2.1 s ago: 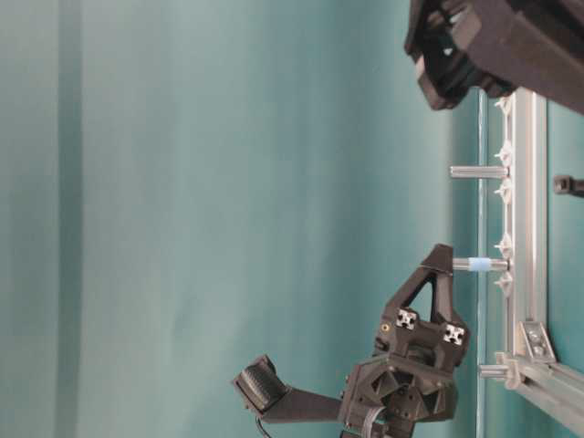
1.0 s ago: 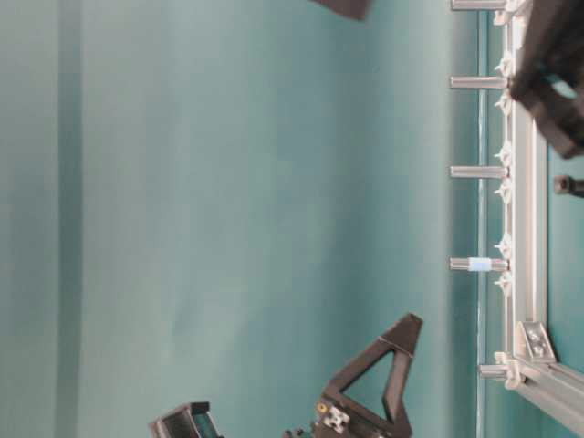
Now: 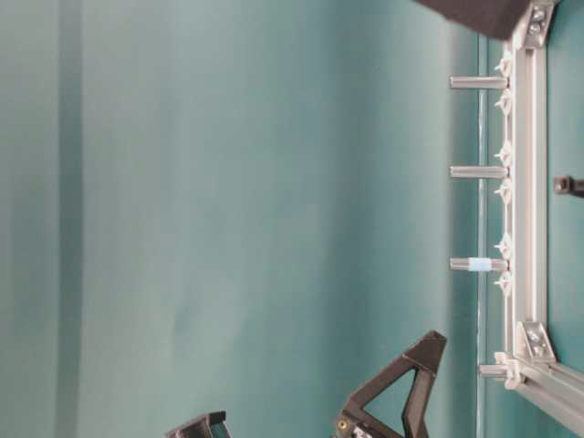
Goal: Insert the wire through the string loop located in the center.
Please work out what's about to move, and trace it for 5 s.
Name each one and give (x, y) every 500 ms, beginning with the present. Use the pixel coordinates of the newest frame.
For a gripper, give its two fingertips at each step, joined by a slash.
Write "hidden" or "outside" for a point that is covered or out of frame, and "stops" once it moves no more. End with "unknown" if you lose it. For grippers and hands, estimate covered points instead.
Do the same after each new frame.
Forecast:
left gripper: (441, 336)/(437, 333) (441, 336)/(437, 333) (441, 336)/(437, 333) (441, 336)/(437, 333) (441, 336)/(437, 333) (441, 336)/(437, 333) (441, 336)/(437, 333) (441, 336)/(437, 333) (453, 341)/(448, 337) (464, 372)/(458, 366) (474, 397)/(467, 390)

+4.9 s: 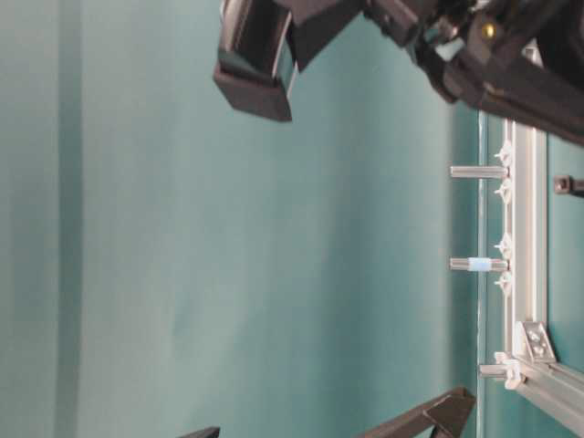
left gripper: (473, 396)/(465, 390) (479, 401)/(471, 394) (499, 371)/(479, 360) (522, 353)/(489, 334) (561, 299)/(523, 286) outside outside outside outside outside outside

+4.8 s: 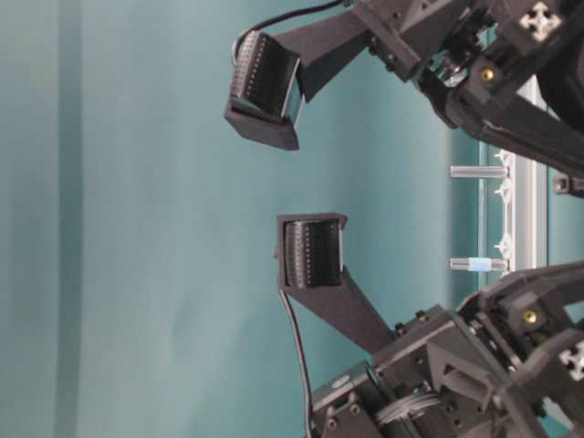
black wire: hidden hidden hidden hidden (579, 315) (576, 393) hidden hidden hidden hidden hidden
right gripper: outside outside outside (485, 112)/(522, 81) (457, 62)/(483, 23) (450, 45)/(471, 5) stops

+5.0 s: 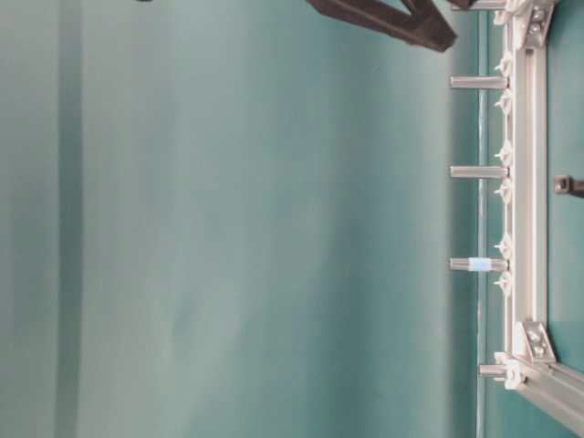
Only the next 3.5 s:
left gripper: outside outside outside (385, 428)/(381, 403) (387, 427)/(383, 407) (390, 424)/(386, 412) (397, 425)/(393, 419) (417, 434)/(413, 430)
right gripper: (450, 45)/(471, 4) (450, 45)/(471, 4) (443, 50)/(465, 9) (430, 59)/(451, 20) (423, 62)/(443, 24) (422, 61)/(441, 23) (430, 53)/(446, 21) (474, 18)/(482, 13)

